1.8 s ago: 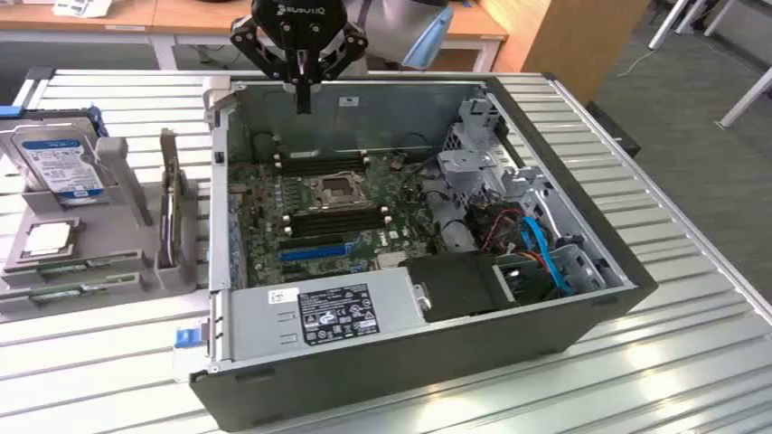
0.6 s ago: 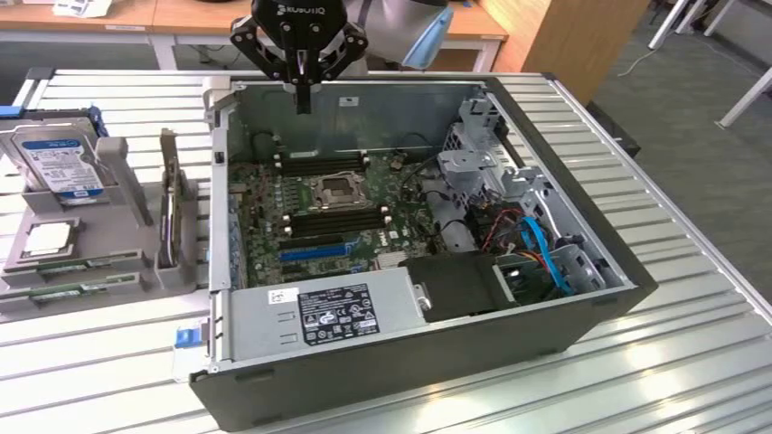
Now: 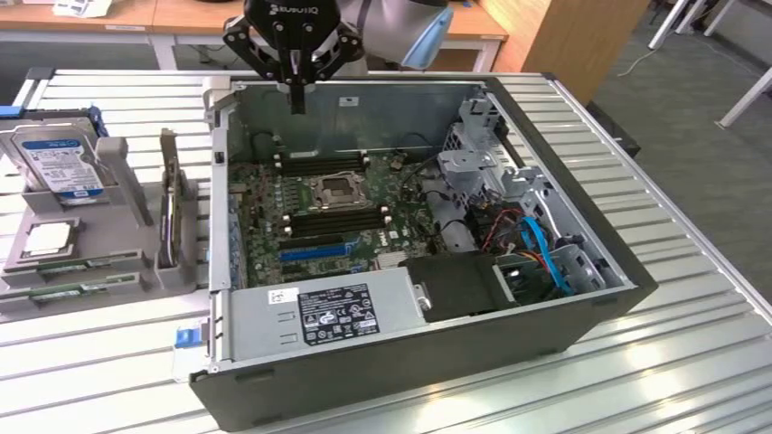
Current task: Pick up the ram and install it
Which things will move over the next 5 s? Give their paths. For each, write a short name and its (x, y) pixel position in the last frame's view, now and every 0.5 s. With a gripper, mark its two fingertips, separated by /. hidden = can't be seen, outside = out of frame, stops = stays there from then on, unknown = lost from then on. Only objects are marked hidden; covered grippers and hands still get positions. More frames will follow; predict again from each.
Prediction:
black Robotiq gripper: (294, 113)/(302, 113) (284, 114)/(291, 114) (273, 115)/(280, 115) (261, 116)/(268, 116) (246, 116)/(254, 116) (233, 116)/(240, 116) (221, 117)/(229, 117) (209, 117)/(218, 117) (198, 118)/(207, 118) (187, 119)/(196, 119) (176, 119)/(185, 119)

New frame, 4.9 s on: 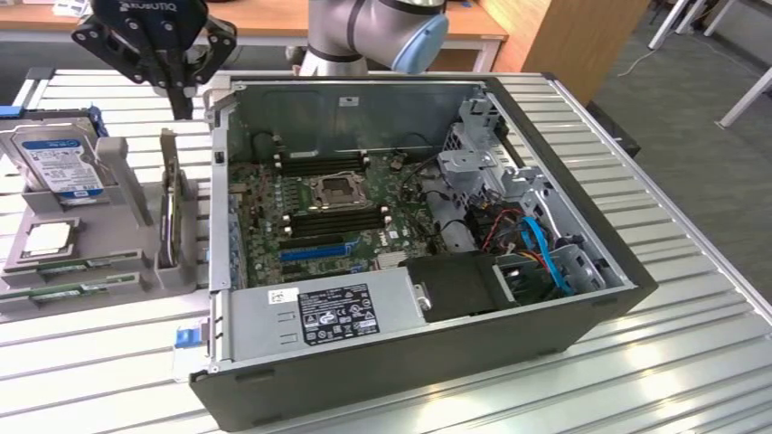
black Robotiq gripper: (179, 119)/(187, 119) (167, 120)/(176, 120) (155, 121)/(164, 121) (143, 121)/(153, 121) (131, 122)/(141, 122) (121, 123)/(131, 123) (113, 124)/(122, 124) (105, 124)/(114, 124) (97, 124)/(107, 124) (87, 125)/(96, 125) (75, 126)/(85, 126)

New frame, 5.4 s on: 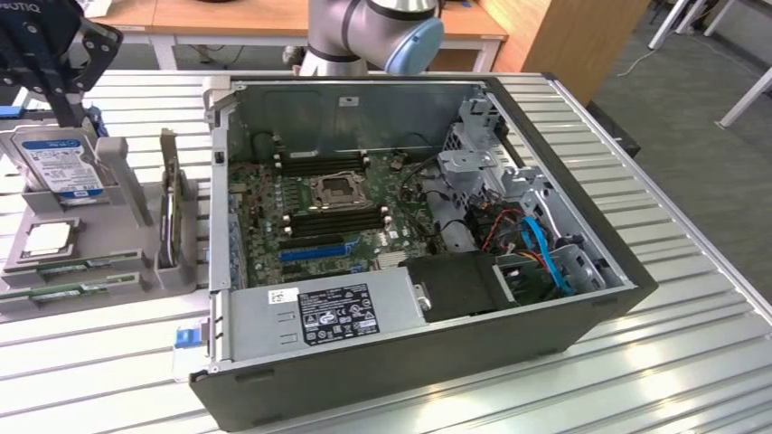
black Robotiq gripper: (66, 127)/(76, 127) (56, 127)/(65, 127) (45, 128)/(55, 128) (40, 128)/(49, 128) stops

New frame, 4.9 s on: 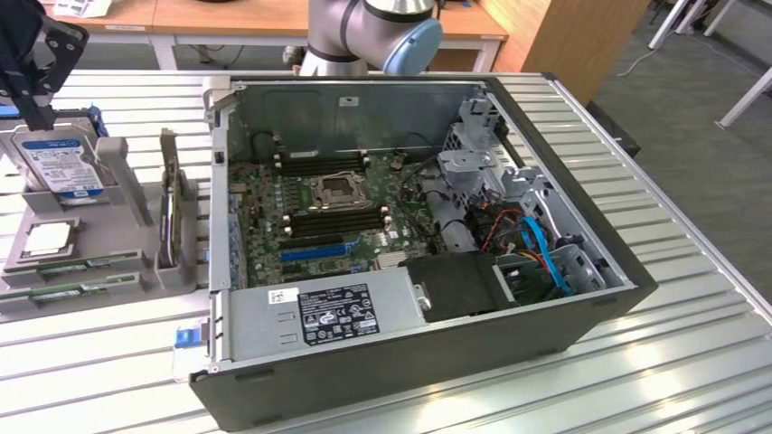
black Robotiq gripper: (37, 130)/(47, 130) (37, 130)/(47, 130) (37, 132)/(47, 132) (36, 134)/(45, 134) (33, 137)/(43, 137) (33, 137)/(42, 137) (28, 137)/(38, 137) stops

